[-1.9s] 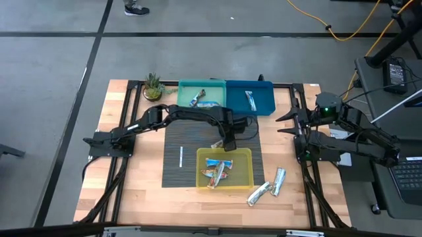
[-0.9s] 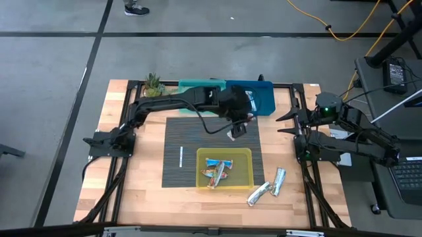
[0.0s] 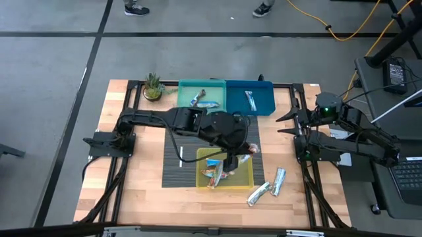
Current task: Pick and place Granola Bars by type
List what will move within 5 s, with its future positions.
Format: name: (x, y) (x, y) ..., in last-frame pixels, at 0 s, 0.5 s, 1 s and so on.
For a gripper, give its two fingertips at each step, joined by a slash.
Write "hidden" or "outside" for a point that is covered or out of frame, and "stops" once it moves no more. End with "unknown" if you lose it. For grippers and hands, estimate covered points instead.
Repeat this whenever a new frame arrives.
colorful granola bar: (244, 158) (241, 162) (239, 166) (235, 168) stops
robot's left gripper: (251, 151)/(251, 153) (254, 151)/(254, 152) (249, 161)/(249, 162) (248, 163)/(248, 165) (243, 165)/(242, 166) (242, 167)/(242, 169) (247, 162)/(246, 168) (242, 155)/(241, 160) (235, 125)/(235, 130) (199, 107)/(200, 112) (184, 103)/(185, 108)
robot's right gripper: (277, 131)/(275, 122) (277, 131)/(275, 122) (278, 133)/(276, 124) (278, 133)/(276, 124) (278, 133)/(276, 124) (278, 133)/(276, 124) (278, 133)/(276, 124) (278, 134)/(276, 125) (282, 137)/(279, 128) (293, 137)/(290, 128) (285, 152)/(279, 144)

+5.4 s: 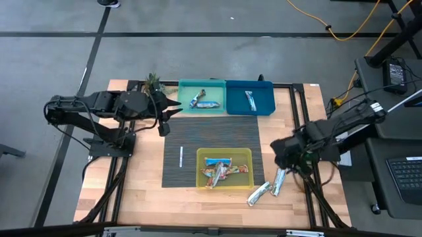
silver granola bar: (278, 182) (278, 182) (278, 182) (278, 182) (277, 183) (274, 182) (266, 168) (255, 145) (243, 122) (249, 98) (255, 81)
robot's right gripper: (287, 173)/(280, 166) (283, 184)/(276, 175) (284, 184)/(278, 172) (283, 183)/(277, 172) (281, 182)/(276, 172) (277, 181)/(276, 178) (272, 176)/(272, 174) (257, 154)/(258, 151) (243, 123)/(244, 120) (242, 109)/(243, 107) (259, 78)/(260, 76)

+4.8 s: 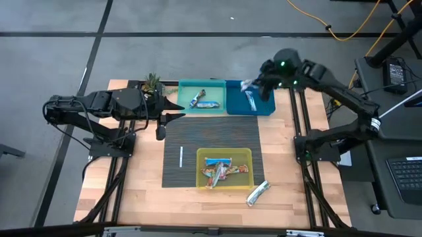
silver granola bar: (253, 83) (258, 79) (251, 82) (246, 87) (241, 93) (238, 98) stops
robot's left gripper: (185, 109)/(186, 114) (185, 109)/(186, 114) (186, 109)/(187, 114) (186, 108)/(186, 113) (185, 107)/(186, 112) (185, 107)/(186, 112) (182, 105)/(183, 107) (151, 101)/(151, 101) (154, 116)/(154, 116) (166, 123)/(166, 123) (168, 127)/(168, 127)
robot's right gripper: (252, 85)/(253, 83) (261, 79)/(262, 78) (253, 81)/(255, 80) (248, 87)/(249, 85) (241, 91)/(241, 89) (239, 98)/(239, 95) (236, 96)/(237, 90) (230, 92)/(231, 86) (226, 101)/(227, 94) (226, 117)/(225, 110) (240, 139)/(239, 132)

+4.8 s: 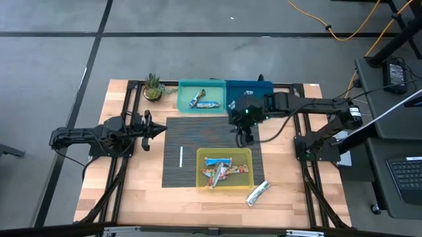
robot's right gripper: (231, 132)/(230, 124) (252, 157)/(249, 150) (263, 180)/(259, 172) (262, 192)/(259, 181) (264, 191)/(260, 179) (264, 192)/(261, 180) (263, 192)/(260, 180) (263, 190)/(261, 182) (263, 189)/(262, 185) stops

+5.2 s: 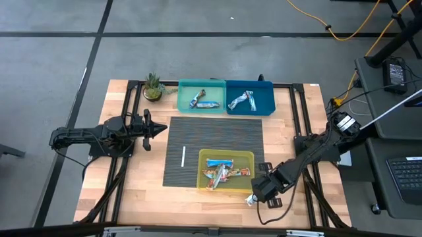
silver granola bar: (258, 195) (262, 186) (259, 167) (255, 150) (254, 126) (256, 107) (261, 90) (266, 78) (263, 77) (259, 76) (258, 77)
robot's right gripper: (265, 191)/(264, 187) (270, 184)/(270, 180) (266, 167)/(266, 162) (260, 150)/(259, 146) (259, 128)/(259, 124) (262, 111)/(263, 106) (266, 94)/(268, 90) (273, 83)/(276, 80) (271, 82)/(274, 79) (266, 80)/(268, 77) (264, 80)/(266, 77)

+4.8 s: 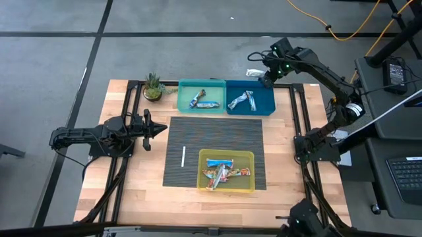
silver granola bar: (258, 74) (256, 81) (254, 88) (253, 93) stops
robot's right gripper: (265, 79)/(267, 76) (261, 81)/(263, 79) (257, 85)/(259, 83) (258, 96)/(260, 94) (257, 95)/(259, 93) (256, 91)/(261, 86) (244, 100)/(245, 94) (244, 135)/(244, 135) (257, 138)/(257, 138) (268, 133)/(268, 133) (264, 134)/(264, 134)

